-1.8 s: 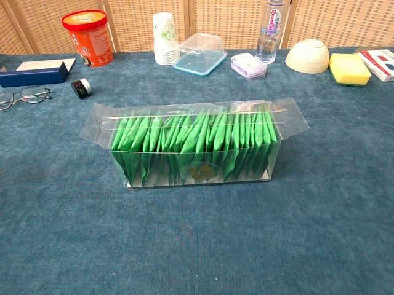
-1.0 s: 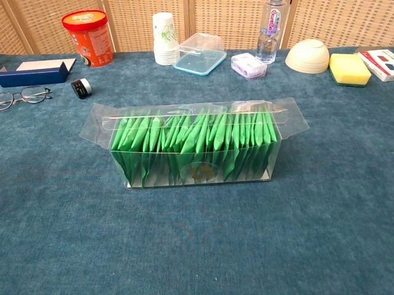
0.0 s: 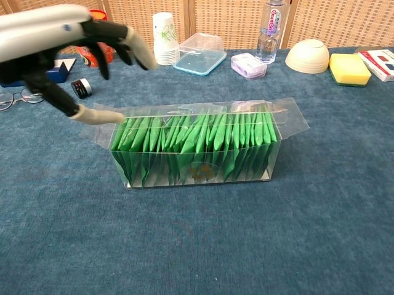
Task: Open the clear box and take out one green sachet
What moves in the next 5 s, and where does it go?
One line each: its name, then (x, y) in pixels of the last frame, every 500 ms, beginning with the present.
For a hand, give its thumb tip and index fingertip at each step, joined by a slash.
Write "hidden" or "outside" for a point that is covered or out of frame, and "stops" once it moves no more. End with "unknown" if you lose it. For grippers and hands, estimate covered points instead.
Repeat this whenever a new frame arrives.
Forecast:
clear plastic box with hinged lid: (195, 144) (195, 144) (195, 144) (193, 134) (191, 127) (187, 124) (188, 120) (202, 118) (201, 116) (193, 114) (191, 114)
green tea sachet: (233, 145) (233, 145) (233, 145) (229, 138) (226, 134) (223, 138) (222, 131) (239, 125) (236, 116) (224, 110) (221, 109)
five-fingered robot hand: (123, 119)/(153, 68) (159, 129)/(193, 82) (189, 140)/(219, 96) (190, 106)/(205, 90) (191, 78)/(196, 80) (186, 59)/(193, 62) (187, 58)/(192, 63) (195, 40)/(200, 59) (189, 32)/(195, 54) (166, 14)/(179, 21) outside

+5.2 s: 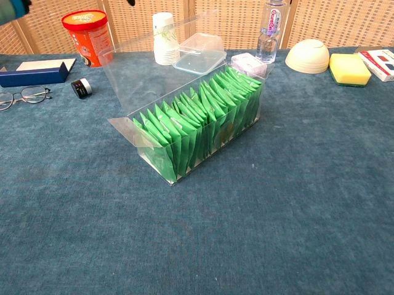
five-fingered robot hand: outside (182, 37)/(209, 30) (161, 76)/(180, 66) (162, 73)/(172, 69) (166, 78)/(182, 69) (179, 87)/(196, 76) (191, 94)/(204, 86) (197, 95)/(207, 90) (198, 95)/(210, 88) (203, 88)/(217, 76) (207, 87)/(218, 77)

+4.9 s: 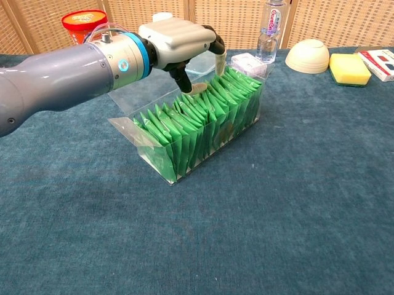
green tea sachet: (222, 109) (222, 109) (221, 108) (220, 95) (219, 62) (188, 7) (127, 10) (103, 42) (96, 115) stops
five-fingered robot hand: (206, 86)/(219, 75) (208, 89)/(215, 83) (206, 88)/(207, 84) (204, 73)/(205, 69) (196, 38)/(197, 33) (145, 0)/(155, 0) (86, 3)/(93, 2) (83, 17)/(82, 6) (95, 38)/(104, 9) (54, 74)/(62, 44) outside

